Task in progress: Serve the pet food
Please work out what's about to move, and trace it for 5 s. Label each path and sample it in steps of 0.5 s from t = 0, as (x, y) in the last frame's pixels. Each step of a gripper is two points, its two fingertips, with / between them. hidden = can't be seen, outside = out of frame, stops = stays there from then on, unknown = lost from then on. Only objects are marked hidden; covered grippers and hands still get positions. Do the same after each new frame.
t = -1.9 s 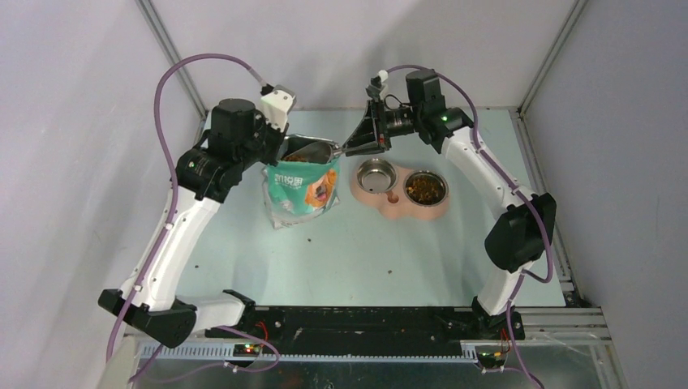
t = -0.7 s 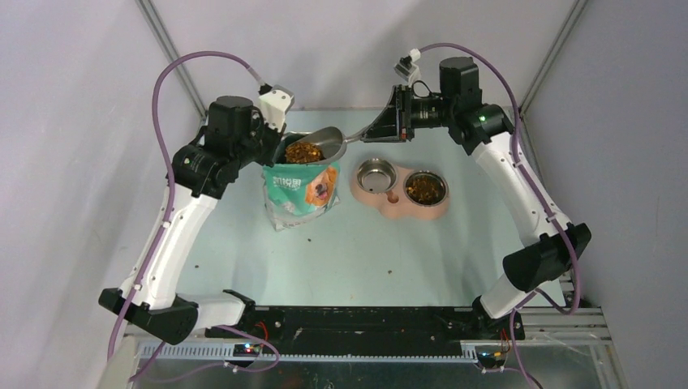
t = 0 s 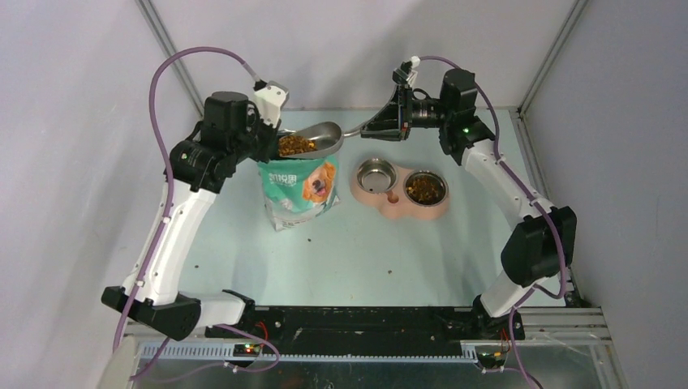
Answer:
metal scoop: (316, 140) (322, 128) (333, 113) (363, 104) (394, 99) (400, 123) (404, 147) (394, 170) (389, 173) (395, 166) (398, 155)
robot's right gripper: (361, 130)/(361, 133) (368, 120)/(368, 122) (380, 110)/(379, 112) (408, 99)/(408, 101) (436, 105)/(435, 107) (436, 127)/(436, 129) (435, 149)/(436, 151) (424, 166)/(427, 167) (407, 173)/(409, 171) (409, 170)/(412, 166) (415, 157)/(418, 153)

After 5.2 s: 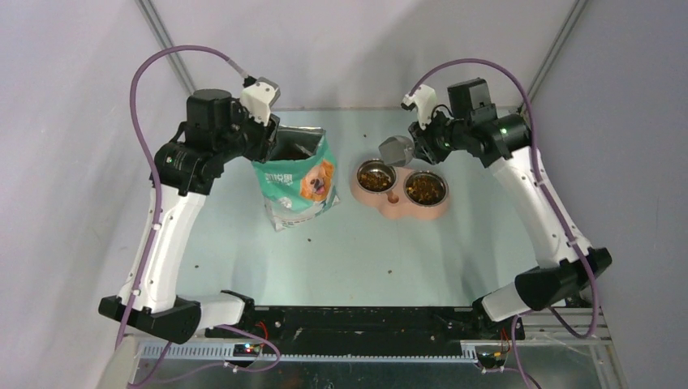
metal scoop: (398, 150) (382, 155) (373, 184) (371, 189) (372, 186) (374, 181) (376, 177) (375, 178) (373, 180) stops
robot's left gripper: (263, 133)/(277, 141) (265, 126)/(286, 141) (270, 131)/(291, 165) (361, 165)/(365, 193) (371, 166)/(371, 166) (380, 163)/(380, 163) (381, 155)/(381, 155) (374, 155)/(374, 155) (373, 158)/(373, 158) stops
robot's right gripper: (414, 154)/(417, 150) (408, 161)/(411, 156) (416, 190)/(418, 184) (409, 194)/(409, 188) (407, 190)/(408, 184) (400, 175)/(404, 170) (405, 167)/(408, 163) (412, 164)/(416, 158) (411, 166)/(415, 160) stops

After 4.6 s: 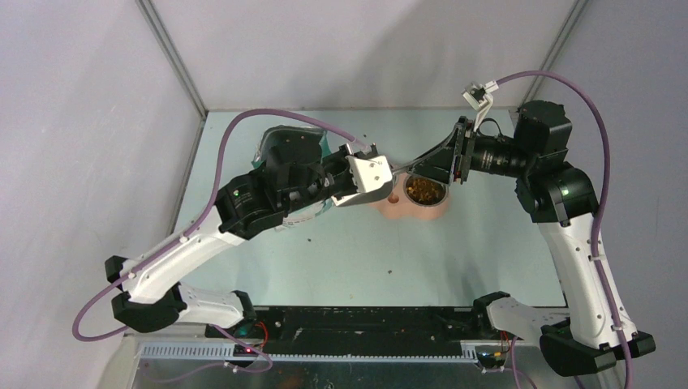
metal scoop: (371, 182) (372, 183) (375, 180) (368, 144) (334, 133) (327, 154) (319, 171) (311, 166) (305, 162) (303, 156) (302, 146)
teal pet food bag: (297, 177) (297, 177) (297, 177) (297, 177) (297, 178) (302, 185) (305, 190) (305, 186) (304, 184) (302, 182) (300, 179)
robot's left gripper: (372, 161)/(372, 161) (375, 162)/(375, 162) (351, 131)/(364, 159) (252, 112)/(279, 135) (277, 139)/(277, 139) (287, 148)/(287, 148) (299, 165)/(299, 165) (296, 153)/(296, 153) (295, 146)/(295, 146) (292, 143)/(292, 143) (280, 139)/(280, 139)
robot's right gripper: (407, 168)/(411, 163) (407, 167)/(409, 164) (409, 165)/(411, 162) (410, 129)/(413, 125) (364, 114)/(367, 110) (343, 134)/(346, 129) (338, 158)/(342, 153) (319, 156)/(324, 153) (308, 166)/(313, 164) (309, 164)/(313, 163) (322, 134)/(326, 135)

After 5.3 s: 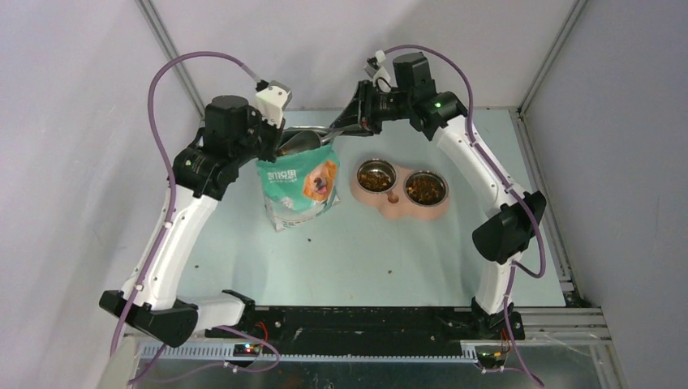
metal scoop: (304, 142) (306, 140) (307, 139) (308, 134) (315, 133) (320, 128) (349, 116) (396, 114) (435, 135) (455, 162) (453, 179)
robot's left gripper: (279, 136)/(279, 136) (279, 134)/(279, 134) (277, 133)/(277, 133) (276, 134)/(276, 134) (275, 133)/(275, 133) (274, 133)/(274, 133) (270, 132)/(270, 132) (266, 135)/(266, 135) (267, 140)/(267, 140) stops
robot's right gripper: (332, 129)/(335, 131) (335, 126)/(338, 129) (336, 122)/(340, 125) (345, 113)/(347, 116) (351, 114)/(352, 118) (360, 107)/(362, 111) (387, 99)/(389, 104) (437, 104)/(437, 109) (474, 136)/(474, 140) (486, 160)/(487, 164) (474, 172)/(478, 175)

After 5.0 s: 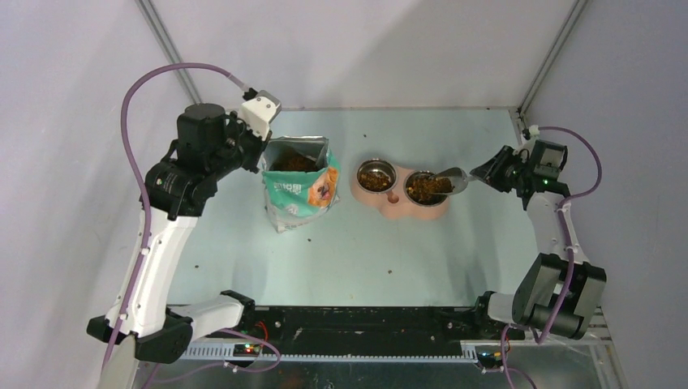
metal scoop: (453, 181) (445, 181) (448, 168) (444, 162) (410, 145) (352, 143) (331, 136) (319, 155) (316, 161) hidden hidden
robot's left gripper: (266, 141)/(266, 141) (267, 140)/(269, 141) (271, 137)/(282, 146) (270, 138)/(281, 146) (277, 144)/(282, 148) (276, 146)/(288, 154) (286, 149)/(286, 149) (291, 155)/(291, 155) (293, 155)/(293, 155) (295, 151)/(295, 151) (295, 146)/(295, 146)
robot's right gripper: (472, 172)/(476, 175) (455, 173)/(460, 172) (457, 164)/(462, 161) (466, 170)/(472, 167) (439, 134)/(444, 130) (365, 146)/(368, 139) (348, 138)/(351, 129) (332, 165)/(333, 158) (317, 151)/(321, 146) (311, 157)/(316, 153) (303, 169)/(308, 165)

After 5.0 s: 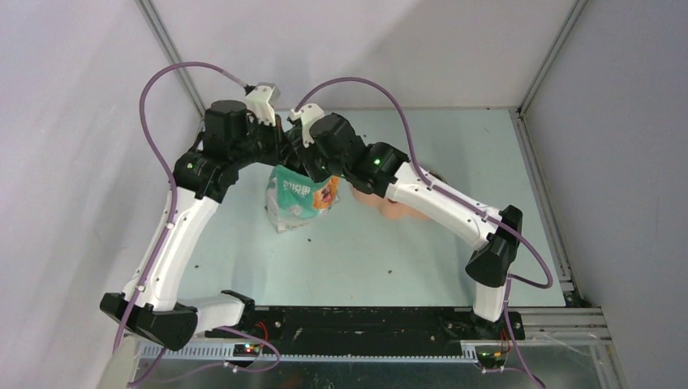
metal scoop: hidden (304, 156) (305, 148) (307, 143) (307, 142) (311, 140) (319, 136) (319, 136) (335, 127) (373, 117) (396, 128)
robot's left gripper: (295, 146)/(295, 146) (294, 143)/(294, 143) (283, 139)/(283, 139) (280, 140)/(280, 140) (279, 139)/(279, 139) (280, 139)/(280, 139) (280, 138)/(280, 138) (277, 137)/(277, 137) (274, 135)/(274, 135) stops
robot's right gripper: (303, 169)/(308, 165) (303, 166)/(308, 165) (322, 143)/(326, 144) (335, 124)/(338, 126) (342, 123)/(344, 127) (349, 122)/(351, 125) (360, 118)/(362, 122) (357, 121)/(357, 126) (377, 112)/(377, 117) (411, 110)/(410, 115) (432, 127)/(432, 131)

